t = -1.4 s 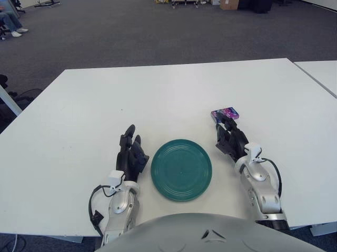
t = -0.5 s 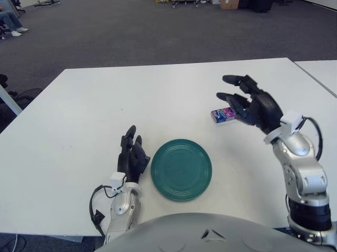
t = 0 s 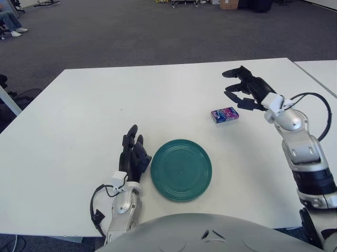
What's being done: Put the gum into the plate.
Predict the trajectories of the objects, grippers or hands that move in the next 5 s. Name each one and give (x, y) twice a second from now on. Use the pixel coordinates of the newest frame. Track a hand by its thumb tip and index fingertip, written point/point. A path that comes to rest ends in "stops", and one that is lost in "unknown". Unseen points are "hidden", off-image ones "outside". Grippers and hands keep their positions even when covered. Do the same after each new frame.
left robot hand: (141, 135)/(136, 125) (143, 131)/(139, 120) (145, 126)/(142, 115) (146, 123)/(143, 112) (146, 120)/(144, 109) (148, 118)/(146, 107) (149, 116)/(147, 105) (149, 112)/(148, 100) (150, 110)/(148, 98) (150, 106)/(147, 95) (148, 102)/(145, 91)
right robot hand: (225, 92)/(223, 74) (225, 103)/(223, 84) (226, 113)/(222, 94) (225, 119)/(221, 99) (226, 122)/(221, 103) (227, 124)/(221, 106) (227, 125)/(220, 106) (224, 123)/(217, 106) (224, 120)/(218, 103) (223, 117)/(219, 101) (224, 115)/(220, 101)

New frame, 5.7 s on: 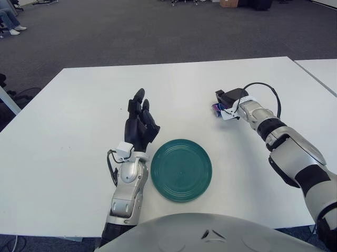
purple and blue gum pack: (225, 108) (218, 92) (212, 87) (205, 98) (200, 113) (198, 132) (195, 146) (193, 160) (187, 168) (178, 168) (175, 169)
left robot hand: (146, 100)/(143, 89) (143, 104)/(140, 93) (139, 112)/(137, 101) (134, 127)/(132, 117) (130, 140)/(128, 129) (128, 146)/(126, 136) (131, 146)/(130, 136) (135, 145)/(133, 136) (138, 144)/(136, 135) (139, 143)/(137, 133) (141, 141)/(139, 131)
right robot hand: (223, 115)/(219, 101) (218, 101)/(213, 85) (214, 97)/(206, 80) (209, 107)/(197, 91) (207, 121)/(190, 106) (207, 140)/(186, 125) (205, 153)/(183, 139) (203, 165)/(179, 153) (198, 172)/(174, 159) (188, 171)/(167, 152) (184, 167)/(161, 141)

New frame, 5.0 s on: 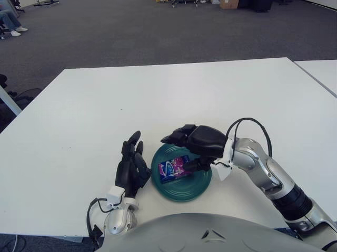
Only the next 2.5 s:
left robot hand: (141, 141)/(139, 131) (142, 140)/(139, 130) (138, 141)/(135, 131) (132, 139)/(130, 129) (130, 138)/(127, 128) (128, 138)/(124, 128)
right robot hand: (184, 167)/(161, 141) (183, 165)/(161, 138) (191, 129)/(173, 106) (213, 112)/(203, 94) (222, 116)/(214, 100) (225, 122)/(217, 106)

